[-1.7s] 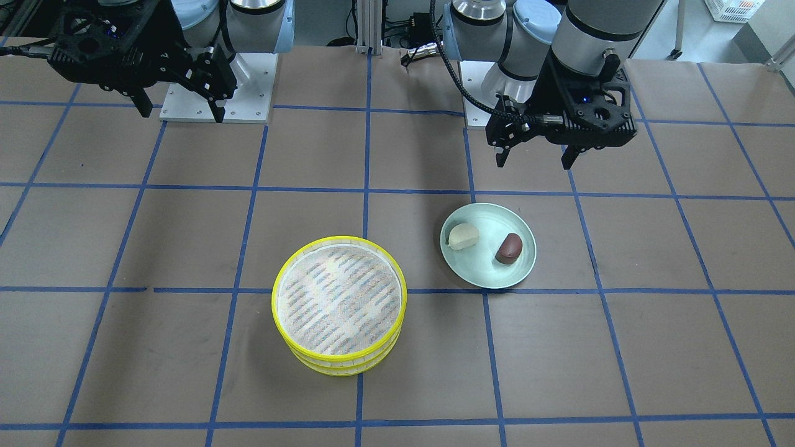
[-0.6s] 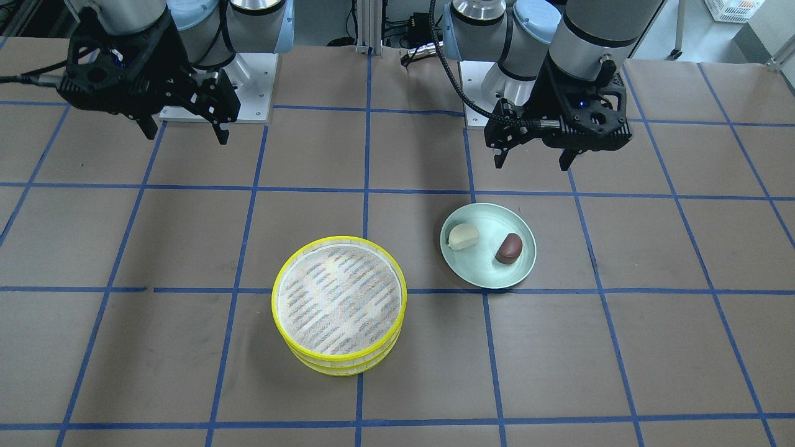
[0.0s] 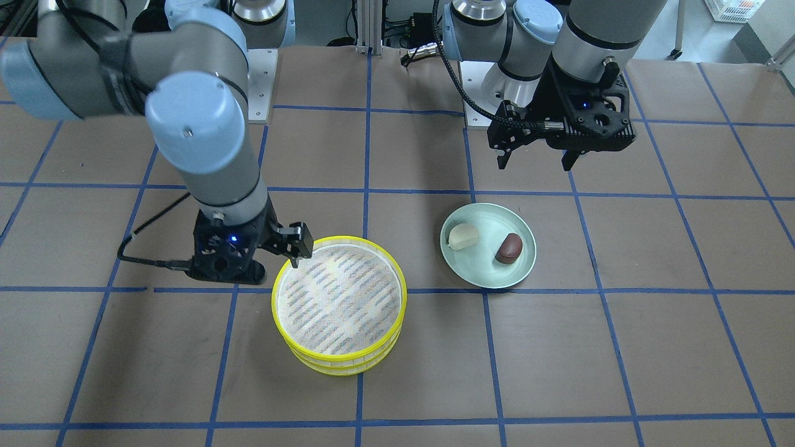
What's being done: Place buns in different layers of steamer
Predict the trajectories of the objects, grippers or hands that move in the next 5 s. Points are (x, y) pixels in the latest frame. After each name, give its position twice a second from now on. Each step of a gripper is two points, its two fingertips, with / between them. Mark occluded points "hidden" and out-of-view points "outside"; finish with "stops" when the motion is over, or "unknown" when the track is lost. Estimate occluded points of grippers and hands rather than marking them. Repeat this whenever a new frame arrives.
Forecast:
yellow-rimmed steamer layer: (339, 302) (339, 302) (318, 290) (284, 271) (251, 252) (230, 235) (210, 218) (190, 201) stops
robot's left gripper: (561, 167)/(503, 166) (562, 175)/(505, 176) (537, 204)/(487, 200) (516, 220)/(472, 203) (506, 239)/(466, 218) (496, 248)/(459, 226) (487, 248)/(451, 227) (482, 247)/(449, 227) (469, 241)/(461, 235) (469, 243)/(466, 242) (464, 244)/(462, 243)
robot's right gripper: (292, 256)/(235, 252) (308, 291)/(260, 288) (299, 293)/(280, 291) (270, 283)/(266, 282) (188, 246)/(183, 246) (123, 205)/(117, 204) (119, 196)/(114, 195) stops

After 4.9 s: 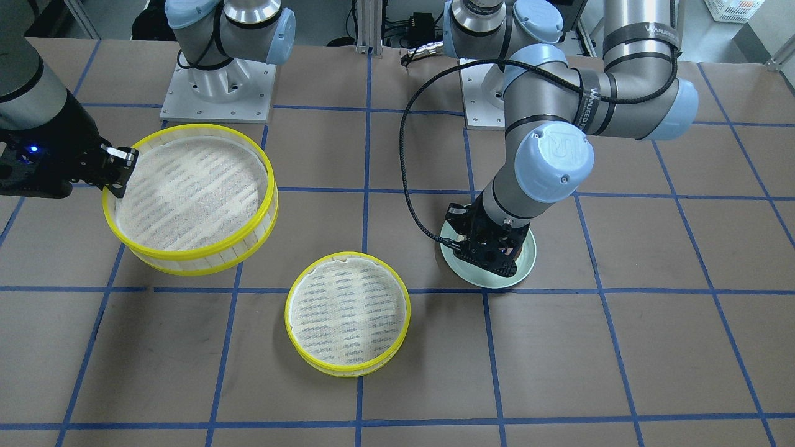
yellow-rimmed steamer layer: (190, 199) (192, 199) (193, 198) (194, 197) (195, 195) (196, 195) (198, 195) (199, 195) (208, 201) (257, 240) (307, 279)
white bun: hidden hidden (396, 287) (388, 305) (379, 324) stops
robot's left gripper: (468, 242)/(466, 241) (418, 266)/(416, 266) (382, 294)/(380, 294) (366, 308)/(365, 308) (382, 312)/(351, 303) (436, 298)/(386, 289) (514, 273)/(462, 265) (531, 254)/(485, 240) (528, 256)/(487, 238) stops
robot's right gripper: (122, 192)/(116, 192) (123, 192)/(118, 192) (123, 192)/(118, 192) (124, 192)/(118, 192) (127, 188)/(122, 188) (128, 188)/(122, 188) (130, 188)/(125, 188) (131, 188)/(126, 188) (132, 189)/(127, 189) (163, 202)/(158, 201) (246, 259)/(242, 258)

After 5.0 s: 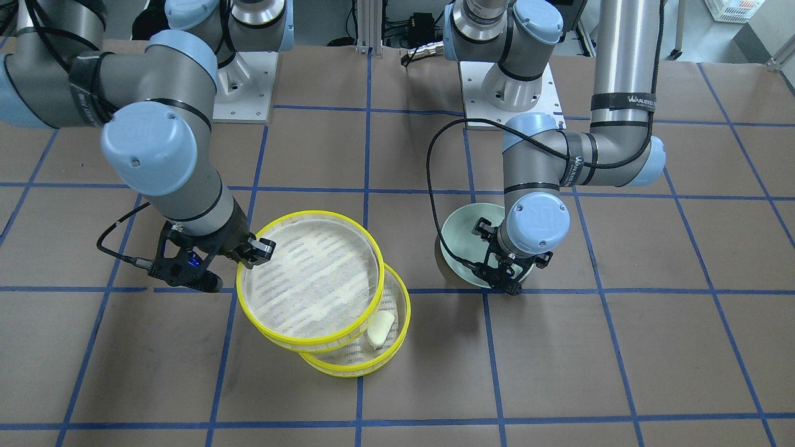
yellow-rimmed steamer layer: (311, 282) (320, 289) (330, 296) (338, 302) (344, 308) (343, 305) stops
robot's left gripper: (523, 256)/(487, 238) (519, 255)/(490, 240) (510, 253)/(502, 249) (509, 250)/(503, 248) (506, 247)/(502, 246) (508, 247)/(503, 246) (508, 247)/(503, 246) (507, 247)/(503, 246) (507, 247)/(503, 246) (486, 250)/(481, 248) (423, 258)/(418, 257)
robot's right gripper: (249, 261)/(245, 260) (272, 274)/(268, 273) (277, 279)/(273, 278) (279, 283)/(275, 282) (287, 290)/(283, 288) (292, 288)/(287, 287) (285, 286)/(280, 285) (285, 286)/(280, 285) (286, 262)/(242, 252) (257, 175)/(198, 162) (255, 148)/(193, 140)

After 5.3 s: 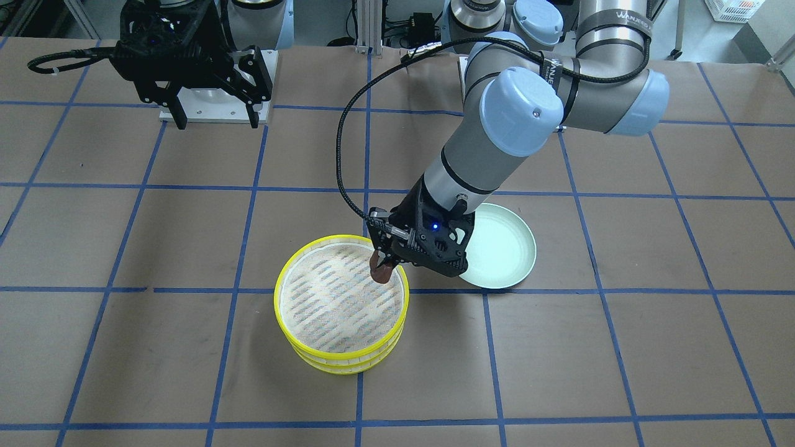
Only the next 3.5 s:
brown bun: (381, 267) (362, 271) (375, 283) (391, 296) (388, 288) stops
robot's left gripper: (388, 267)/(383, 265) (360, 277)/(354, 274) (367, 283)/(339, 272) (420, 273)/(366, 259) (490, 239)/(435, 235) (550, 196)/(493, 197) (571, 161)/(511, 162) (559, 151)/(500, 150)
robot's right gripper: (253, 128)/(188, 128) (253, 123)/(187, 127) (253, 125)/(186, 129) (240, 131)/(171, 134) stops

